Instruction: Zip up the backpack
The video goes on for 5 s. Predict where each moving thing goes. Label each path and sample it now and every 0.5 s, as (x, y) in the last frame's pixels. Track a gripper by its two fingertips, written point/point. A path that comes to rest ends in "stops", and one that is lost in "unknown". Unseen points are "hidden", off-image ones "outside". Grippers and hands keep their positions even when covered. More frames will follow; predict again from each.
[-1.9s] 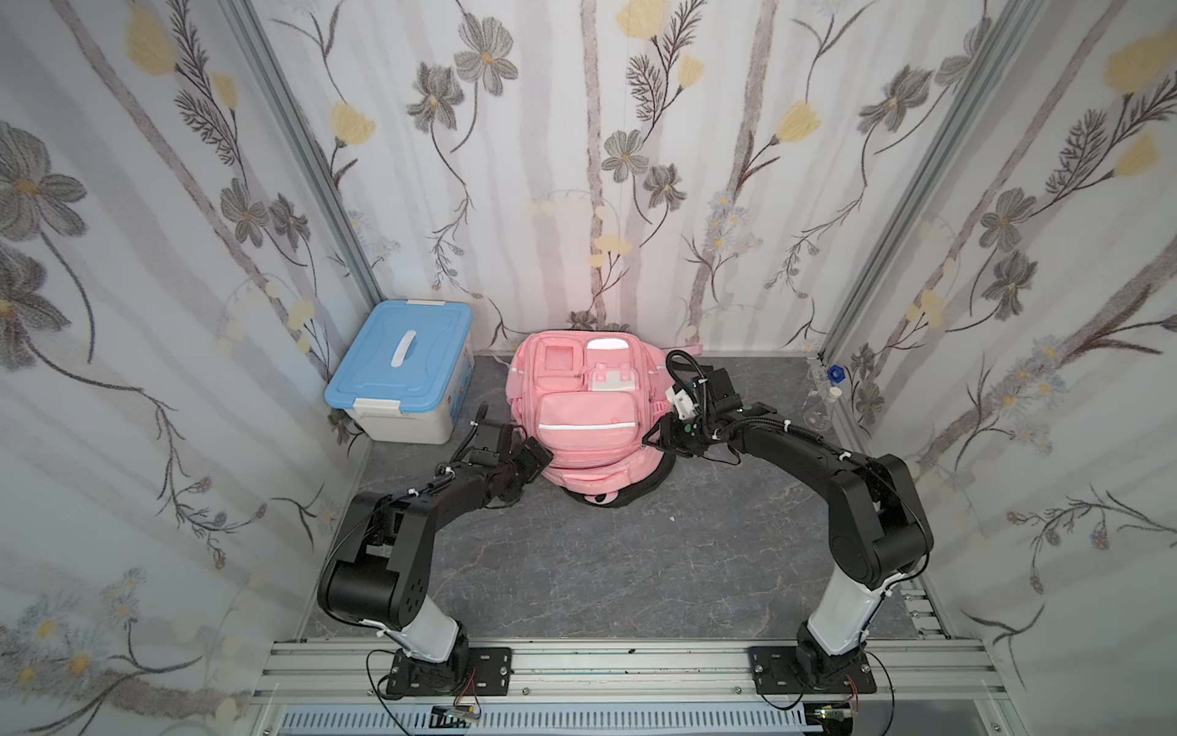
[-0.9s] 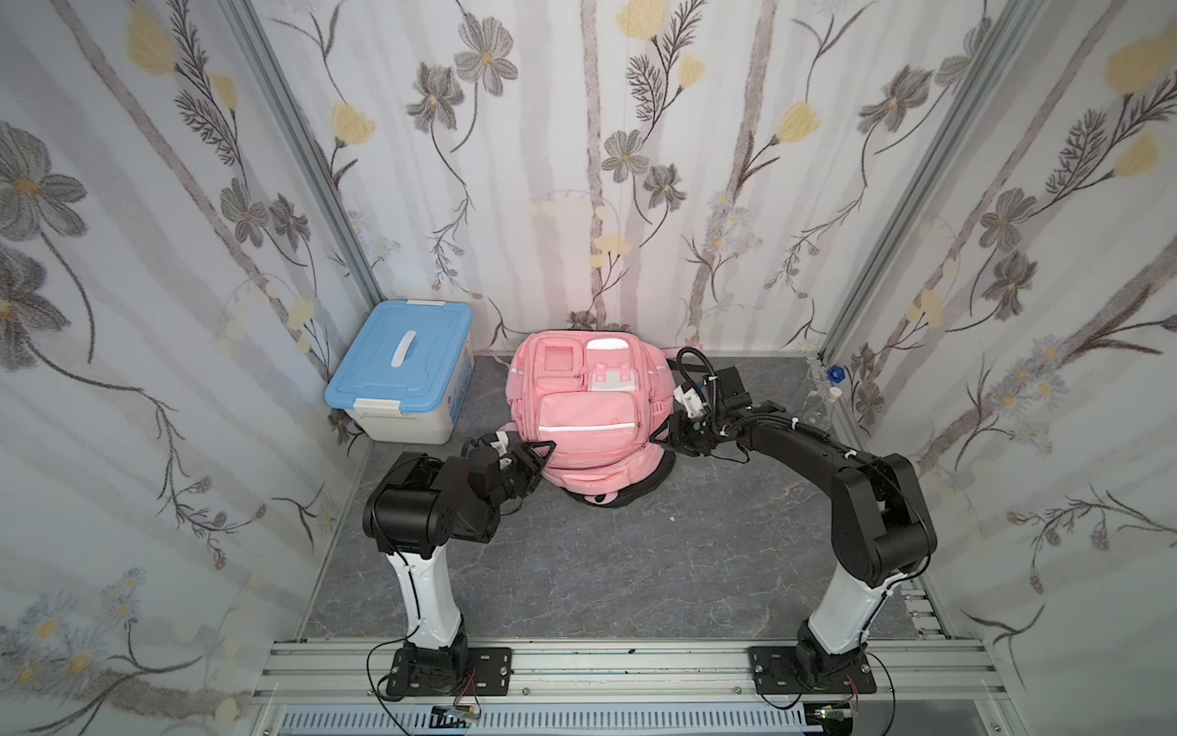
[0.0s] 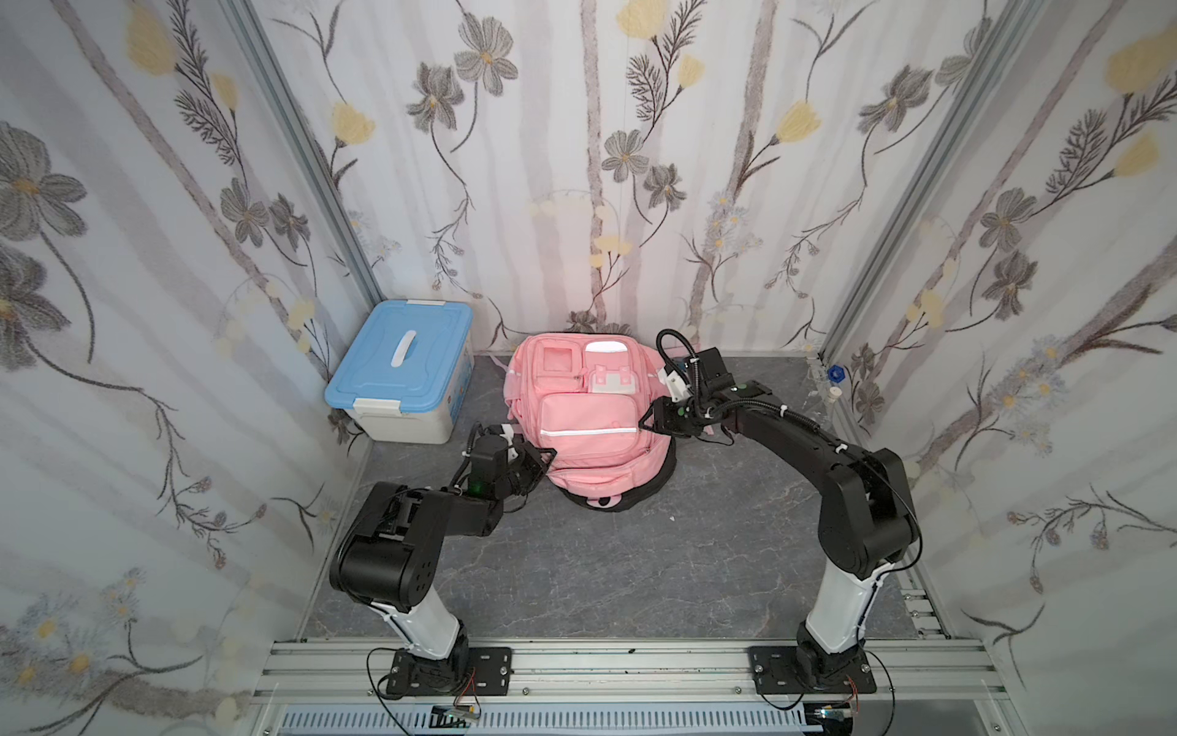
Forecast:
robot's right gripper: (639, 424)/(653, 427) (640, 444)/(655, 441) (637, 450)/(652, 445) (635, 453)/(650, 447) (643, 453)/(644, 452) (640, 452)/(642, 452) (625, 457)/(626, 457) (621, 461)/(623, 461) (613, 465)/(615, 464) stops

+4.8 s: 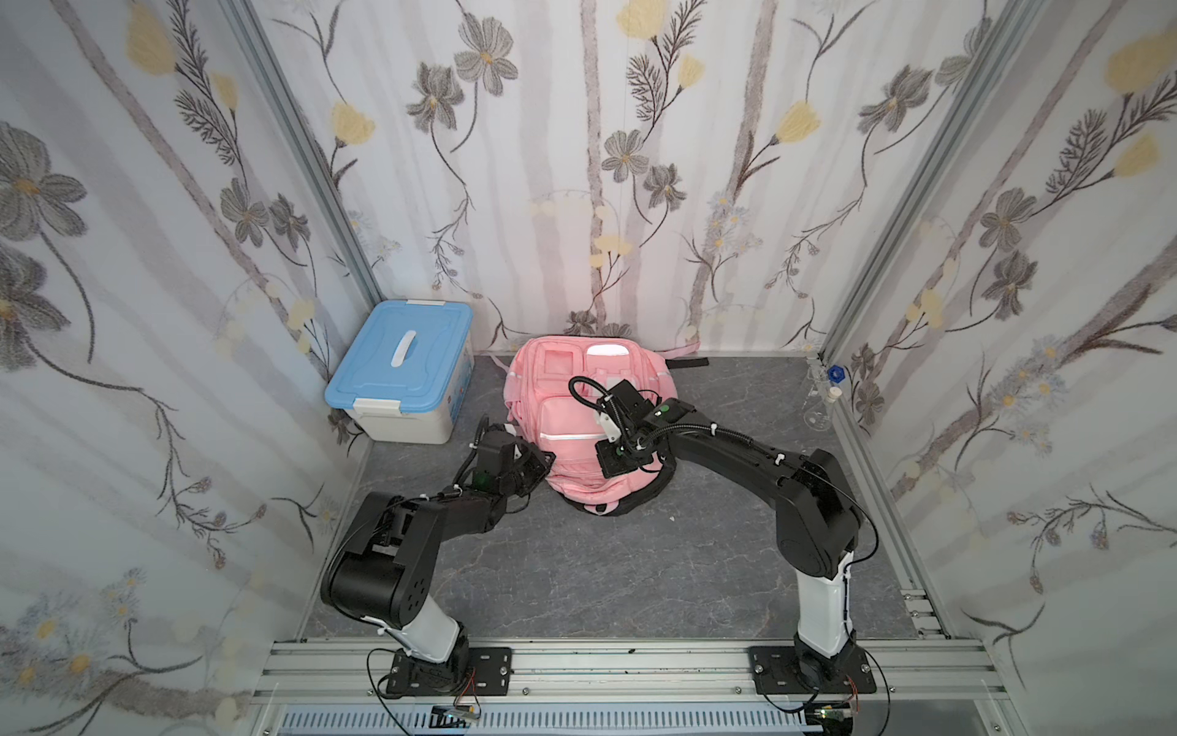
robot's left gripper: (553, 458)/(555, 456) (554, 458)/(555, 457) (554, 459)/(556, 457) (551, 471)/(568, 452) (562, 492)/(581, 474) (570, 487)/(571, 486) (571, 486)/(572, 486) (573, 486)/(574, 485) (575, 485)/(575, 484) (562, 495)/(581, 476) (541, 479)/(567, 449)
robot's right gripper: (604, 467)/(605, 467) (608, 464)/(609, 464) (606, 467)/(608, 466) (618, 467)/(620, 467) (619, 462)/(621, 461) (618, 465)/(619, 465) (611, 467)/(613, 466) (597, 477)/(598, 477) (585, 480)/(587, 479) (581, 480)/(583, 480) (605, 478)/(606, 478)

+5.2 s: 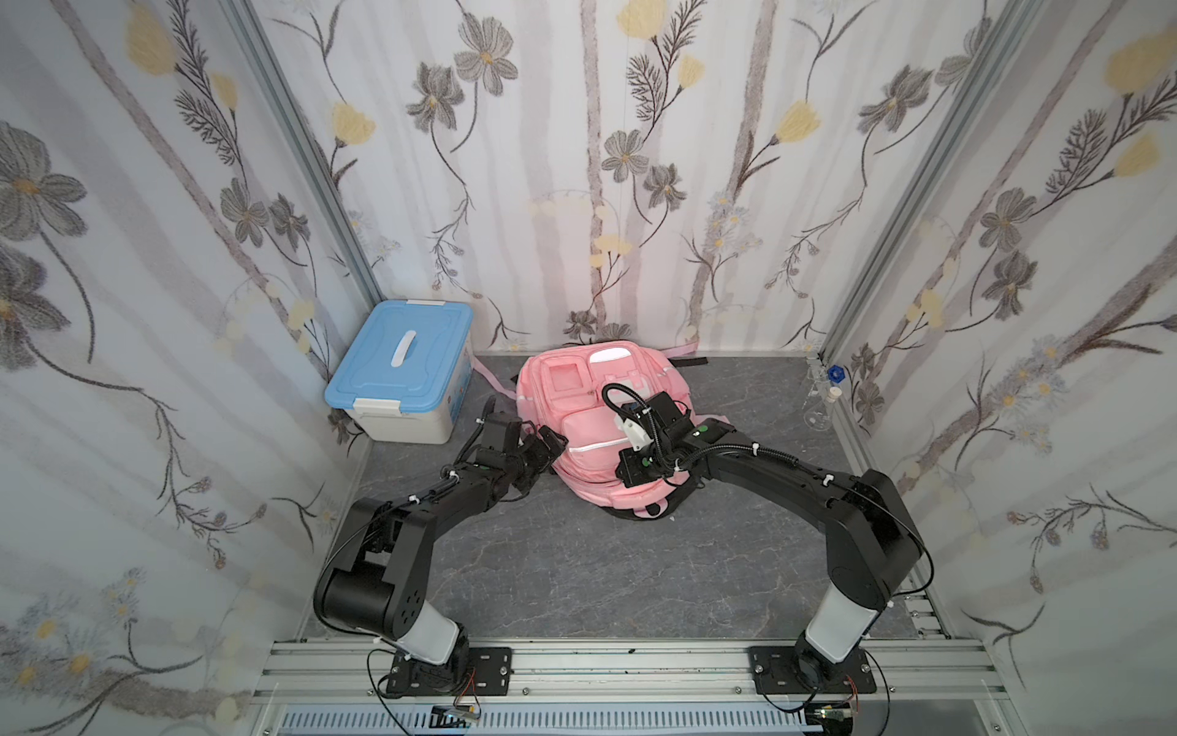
pink backpack: (609, 425) (609, 423) (610, 424) (612, 425) (612, 425) (614, 426) (613, 427) (617, 427) (628, 425) stops
robot's left gripper: (542, 470)/(567, 441) (558, 462)/(577, 439) (576, 448)/(576, 448) (579, 450)/(580, 448) (580, 450)/(581, 448) (581, 452)/(582, 450) (574, 462)/(589, 445) (554, 461)/(577, 434) (560, 457)/(583, 430) (574, 451)/(591, 431) (590, 439)/(592, 436)
robot's right gripper: (618, 473)/(620, 473) (621, 474)/(623, 474) (622, 473)/(623, 473) (611, 474)/(613, 474) (597, 476)/(598, 475) (584, 478)/(586, 478) (576, 474)/(577, 474) (602, 471)/(603, 471) (641, 477)/(642, 477) stops

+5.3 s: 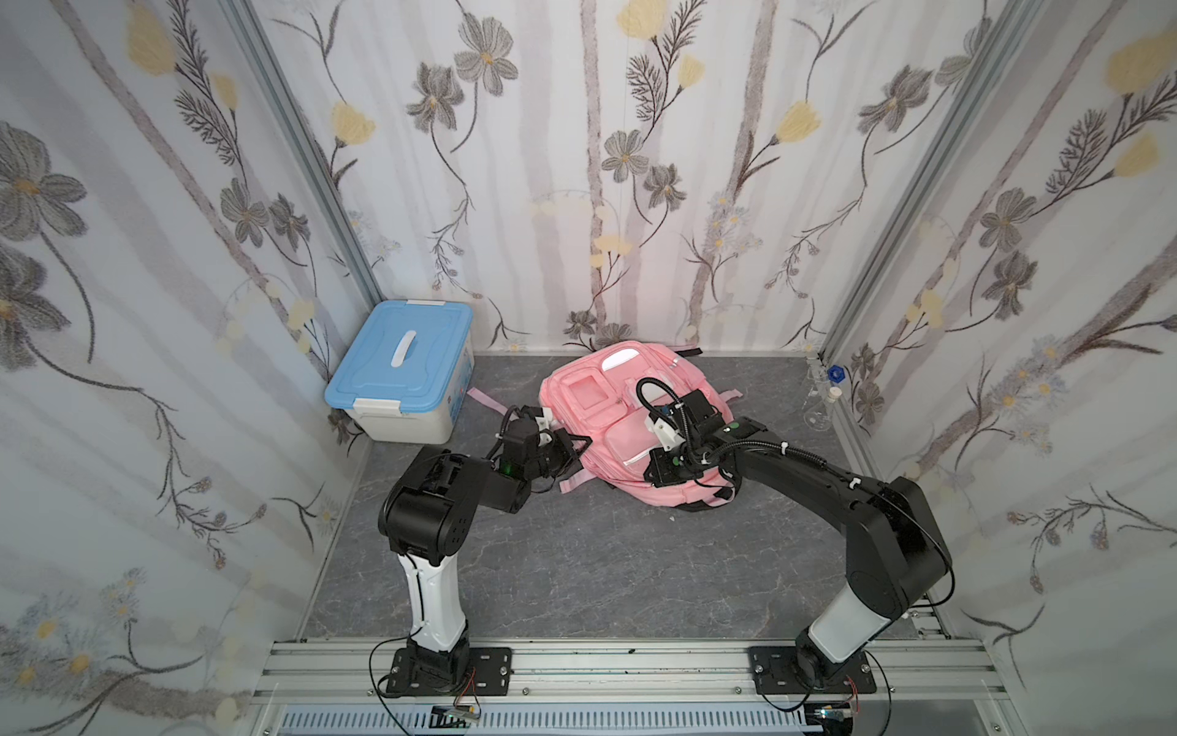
robot's left gripper: (590, 441)/(591, 440) (593, 445)/(595, 443) (593, 445)/(594, 444) (592, 445)/(593, 443) (590, 443)/(591, 442) (591, 444)/(592, 442) (588, 443)/(589, 442) (588, 468)/(607, 450) (569, 456)/(588, 436) (585, 438)/(585, 437) (585, 438)/(586, 437)
robot's right gripper: (646, 476)/(648, 476) (634, 484)/(635, 484) (618, 482)/(619, 482) (606, 480)/(607, 480) (599, 475)/(600, 475) (598, 477)/(599, 476) (591, 475)/(592, 474) (615, 467)/(617, 467) stops

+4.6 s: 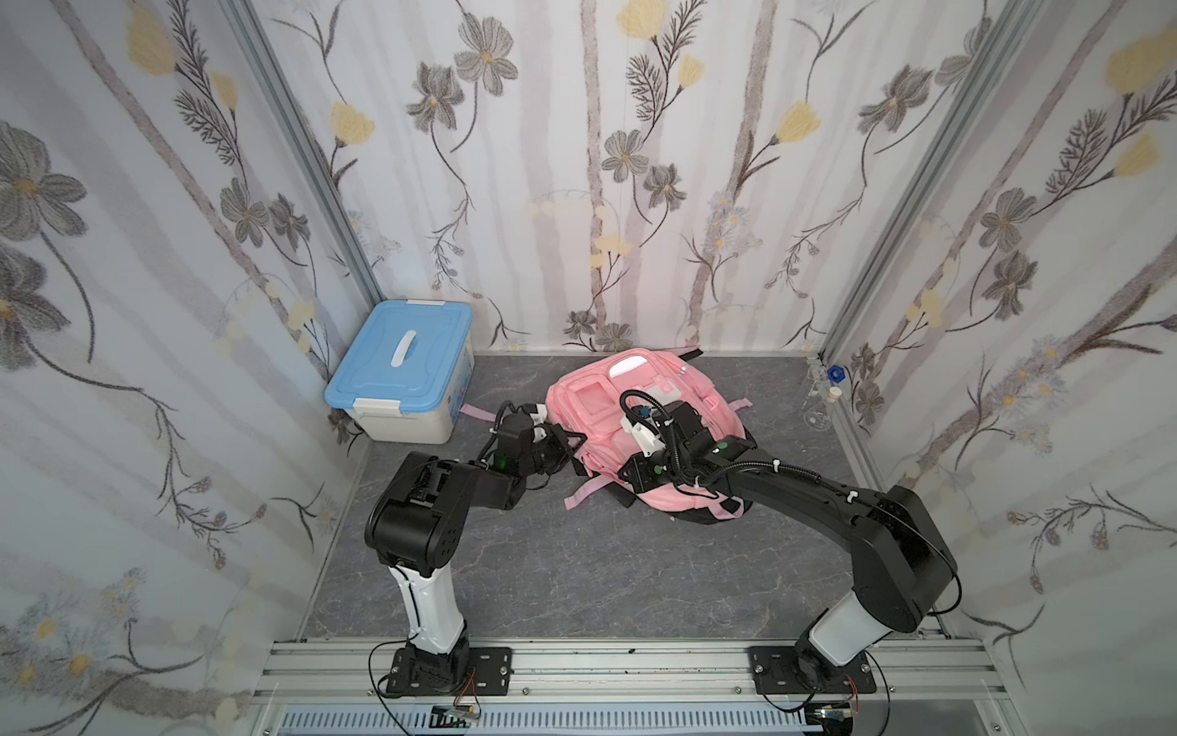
pink backpack: (647, 434) (647, 434) (647, 434) (651, 440) (645, 441) (641, 445) (638, 443) (628, 426) (621, 413) stops
robot's left gripper: (585, 438)/(586, 437) (586, 438)/(586, 437) (586, 438)/(586, 437) (586, 438)/(586, 437) (578, 447)/(579, 446) (580, 452)/(581, 452) (573, 456)/(574, 455) (580, 471)/(589, 463) (566, 482)/(588, 458) (568, 444)/(585, 421) (568, 432)/(580, 408)
robot's right gripper: (619, 475)/(620, 475) (617, 474)/(619, 473) (613, 474)/(615, 473) (604, 479)/(605, 479) (611, 473)/(613, 472) (602, 484)/(604, 484) (597, 482)/(598, 481) (622, 468)/(623, 468) (624, 455)/(625, 455) (625, 439)/(626, 438) (627, 431)/(628, 431)

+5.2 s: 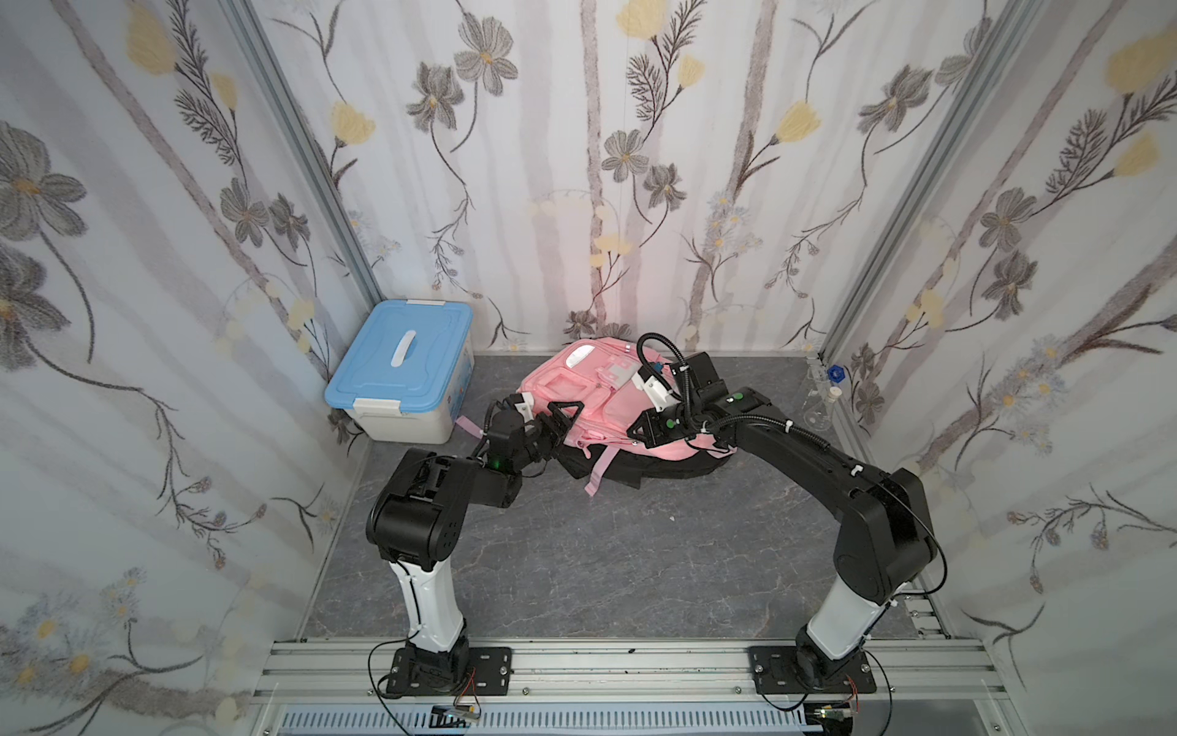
robot's right gripper: (629, 433)/(631, 432) (632, 440)/(634, 440) (622, 447)/(623, 446) (610, 453)/(611, 452) (598, 454)/(599, 453) (594, 458)/(596, 457) (590, 445)/(591, 445) (583, 438)/(584, 438) (578, 441)/(580, 441) (572, 442)/(574, 442) (575, 432)/(603, 429)

